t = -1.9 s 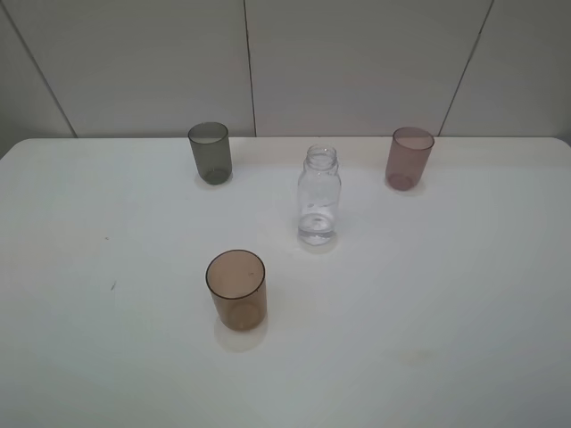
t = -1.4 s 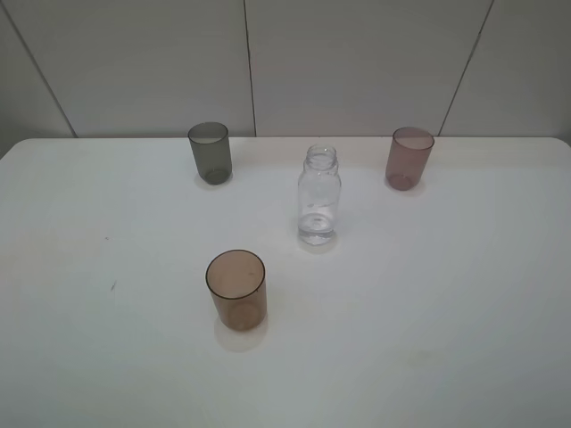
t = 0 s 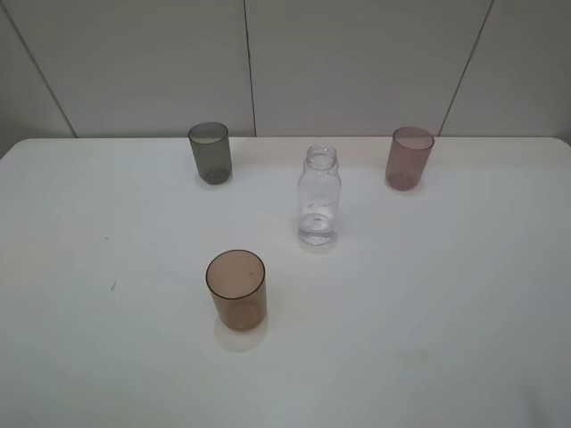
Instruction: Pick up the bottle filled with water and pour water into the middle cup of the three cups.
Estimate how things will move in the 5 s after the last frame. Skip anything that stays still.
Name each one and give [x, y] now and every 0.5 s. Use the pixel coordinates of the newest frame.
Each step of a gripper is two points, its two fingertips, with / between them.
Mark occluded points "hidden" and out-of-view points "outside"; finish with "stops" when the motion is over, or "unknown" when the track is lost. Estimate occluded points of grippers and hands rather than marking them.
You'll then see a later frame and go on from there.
black robot gripper: outside [481, 110]/[510, 92] [370, 171]/[418, 145] [340, 215]/[387, 182] [319, 214]/[365, 186] [309, 208]/[355, 184] [306, 203]/[353, 180] [302, 205]/[352, 179] [294, 206]/[347, 176] [286, 206]/[337, 179] [286, 205]/[332, 181]

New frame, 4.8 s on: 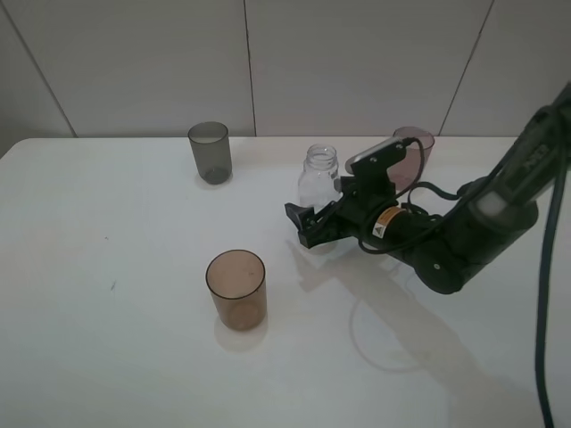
clear plastic bottle: [319, 195] [318, 194] [322, 191] [328, 186] [351, 186] [336, 200] [316, 210] [305, 215] [301, 216] [298, 215] [297, 209]
black robot gripper: [285, 207]/[335, 182] [286, 202]/[329, 180] [291, 199]/[325, 183] [304, 201]/[337, 175] [330, 208]/[364, 181] [326, 223]/[349, 189] [314, 231]/[321, 184] [305, 233]/[303, 182] [301, 232]/[293, 185] [298, 230]/[285, 185] [297, 224]/[279, 180]

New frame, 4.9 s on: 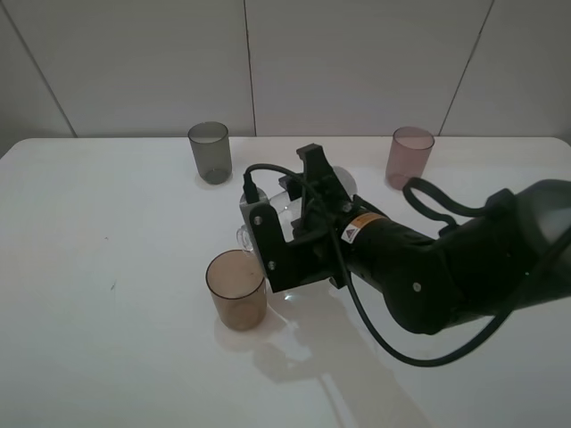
clear plastic bottle: [297, 210] [294, 205] [292, 200] [290, 195] [288, 195] [286, 194] [284, 192] [282, 187] [275, 183] [276, 183] [310, 176]
black robot gripper: [297, 225]/[280, 181] [295, 221]/[276, 178] [293, 217]/[272, 174] [291, 213]/[270, 170] [287, 211]/[266, 170] [284, 208]/[263, 170] [279, 202]/[260, 172] [276, 195]/[257, 172] [267, 191]/[247, 174] [268, 191]/[249, 174] [293, 188]/[301, 167]

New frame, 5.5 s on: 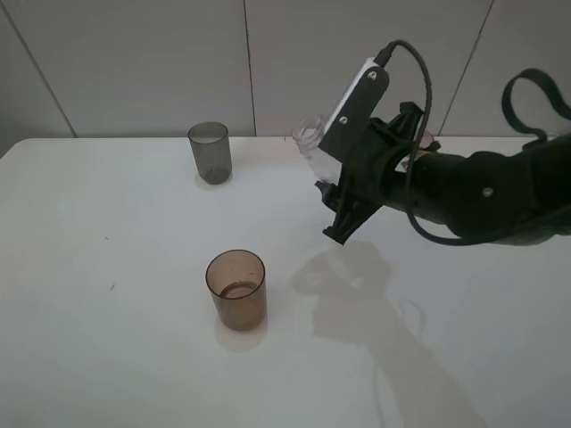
clear plastic bottle: [343, 169] [372, 154] [379, 196] [378, 204] [376, 211] stops
black robot gripper: [317, 185]/[351, 161] [337, 164]/[377, 148] [346, 198]/[386, 184] [348, 166]/[403, 148] [350, 134]/[419, 113] [377, 141]/[430, 118] [476, 170]/[529, 141] outside outside outside outside

